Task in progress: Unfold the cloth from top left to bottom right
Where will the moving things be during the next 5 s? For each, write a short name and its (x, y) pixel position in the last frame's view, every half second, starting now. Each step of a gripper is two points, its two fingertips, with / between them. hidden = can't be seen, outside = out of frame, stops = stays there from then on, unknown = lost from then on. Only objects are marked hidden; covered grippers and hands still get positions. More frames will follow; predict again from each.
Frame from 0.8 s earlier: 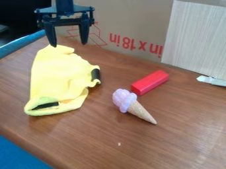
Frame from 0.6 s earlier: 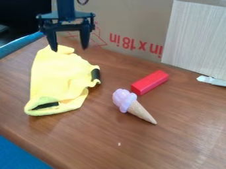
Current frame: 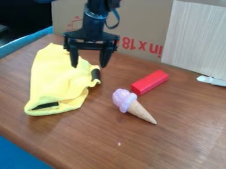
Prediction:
yellow cloth with black tape: (59, 80) (59, 80) (59, 80) (59, 80) (59, 80) (58, 80) (57, 81) (55, 81) (54, 80) (50, 77) (46, 79)
black robot gripper: (75, 68)/(103, 68) (80, 77)/(106, 78) (84, 83)/(109, 85) (88, 85)/(111, 87) (91, 83)/(113, 85) (90, 85)/(104, 86) (84, 79)/(92, 80) (71, 62)/(77, 62) (49, 57)/(55, 56) (18, 58)/(24, 57) (4, 70)/(9, 69)

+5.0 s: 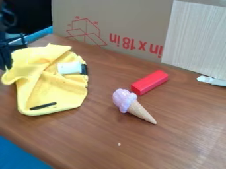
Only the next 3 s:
yellow cloth with black tape: (46, 79) (40, 78) (35, 77) (30, 79) (27, 80) (25, 80) (23, 80)

